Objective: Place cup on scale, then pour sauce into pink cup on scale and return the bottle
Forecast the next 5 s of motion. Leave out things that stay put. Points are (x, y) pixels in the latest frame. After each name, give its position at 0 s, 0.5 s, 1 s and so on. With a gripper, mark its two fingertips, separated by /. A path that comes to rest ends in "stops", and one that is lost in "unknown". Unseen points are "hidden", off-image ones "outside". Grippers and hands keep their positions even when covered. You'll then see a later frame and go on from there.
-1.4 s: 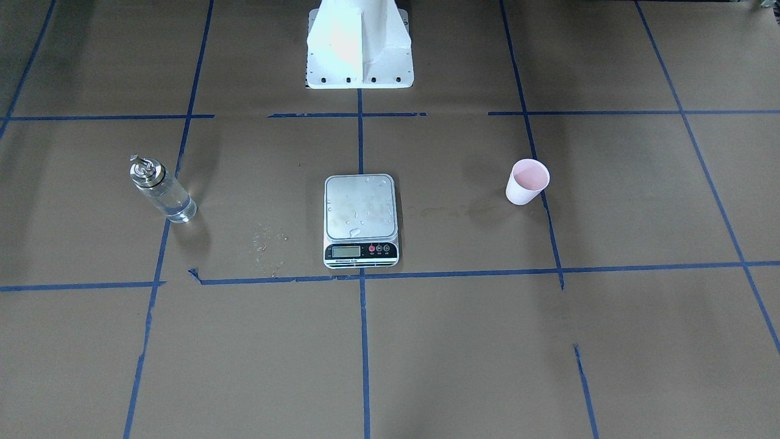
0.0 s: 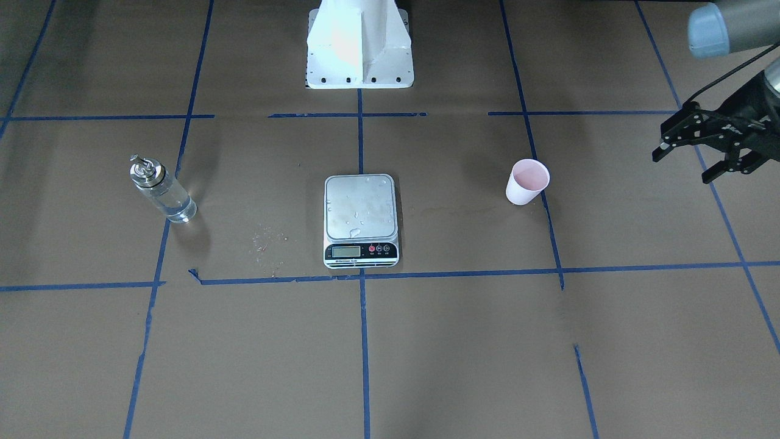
pink cup: (526, 182) (526, 182) (526, 182) (526, 182) (526, 182) (526, 182) (526, 182) (523, 177) (475, 177) (426, 179) (402, 184)
robot's left gripper: (702, 179)/(656, 159) (647, 176)/(601, 167) (578, 168)/(538, 169) (562, 176)/(524, 178) (565, 177)/(527, 180) (562, 178)/(525, 181) (555, 177)/(523, 179) (538, 177)/(536, 177) (527, 171)/(526, 171) (433, 174)/(431, 174) (383, 179)/(381, 179)

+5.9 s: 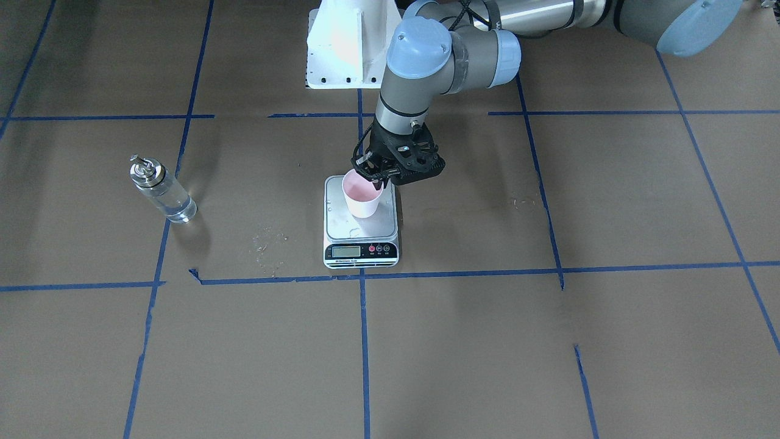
robot's left gripper: (379, 185)/(376, 186) (387, 178)/(363, 183) (433, 158)/(385, 162) (507, 165)/(456, 167) (583, 170)/(529, 170) (620, 176)/(565, 176) (628, 178)/(574, 178) stops
robot's right gripper: outside outside outside (10, 134)/outside (113, 101)/(62, 101) (158, 119)/(111, 119) (178, 158)/(133, 160) (187, 181)/(142, 181) (195, 190)/(150, 190) (187, 202)/(141, 199) (189, 208)/(148, 206)

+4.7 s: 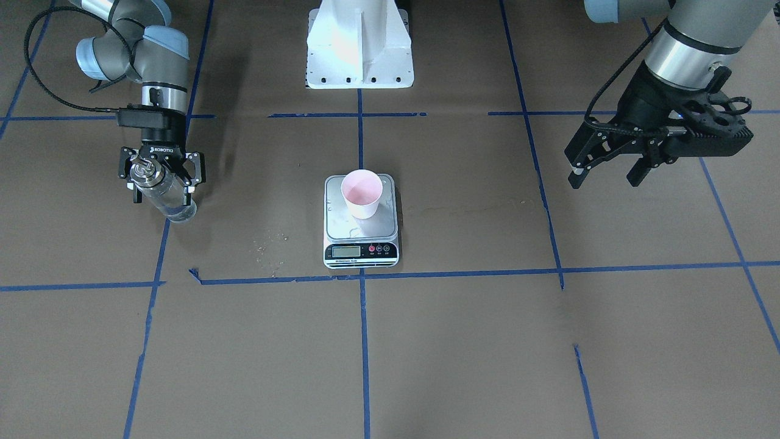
clear glass bottle with metal spout: (163, 190) (175, 188) (186, 185) (199, 183) (219, 181) (239, 179) (253, 183) (267, 187) stops
robot's left gripper: (628, 183)/(574, 184) (626, 182)/(572, 183) (629, 182)/(574, 182) (693, 188)/(632, 180) outside/(779, 185) outside outside stops
robot's right gripper: (187, 204)/(141, 202) (187, 213)/(153, 212) (195, 206)/(158, 207) (222, 206)/(182, 207) (226, 206)/(188, 205) (246, 202)/(217, 194) (264, 199)/(243, 190) (270, 206)/(255, 197) (268, 209)/(258, 200) (266, 211)/(264, 201) (263, 208)/(268, 197)

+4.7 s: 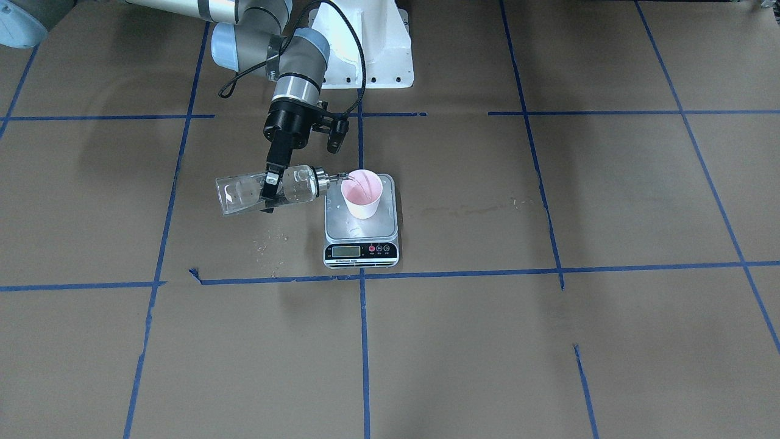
clear glass bottle with metal spout: (273, 189) (270, 189) (268, 189) (267, 189) (279, 188) (291, 185) (232, 193) (167, 202) (140, 200) stops
robot's right gripper: (266, 210)/(267, 199) (261, 208)/(268, 196) (259, 208)/(263, 196) (262, 210)/(258, 199) (282, 209)/(266, 200) (304, 204)/(276, 201) (271, 211)/(232, 213) (187, 226)/(152, 223) (161, 225)/(129, 220) (168, 223)/(138, 217) (165, 223)/(135, 217)

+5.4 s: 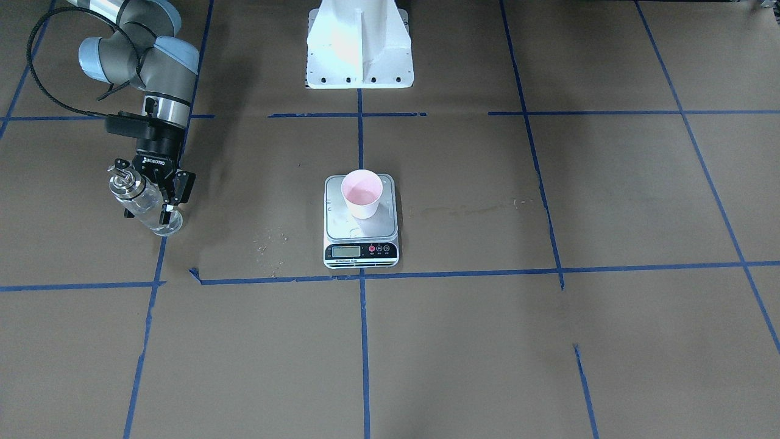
robot's right gripper: (163, 223)/(133, 217) (166, 223)/(136, 217) (175, 219)/(132, 210) (180, 199)/(136, 193) (172, 189)/(126, 183) (181, 171)/(134, 164) (160, 144)/(110, 139) (102, 111)/(43, 114) outside outside outside

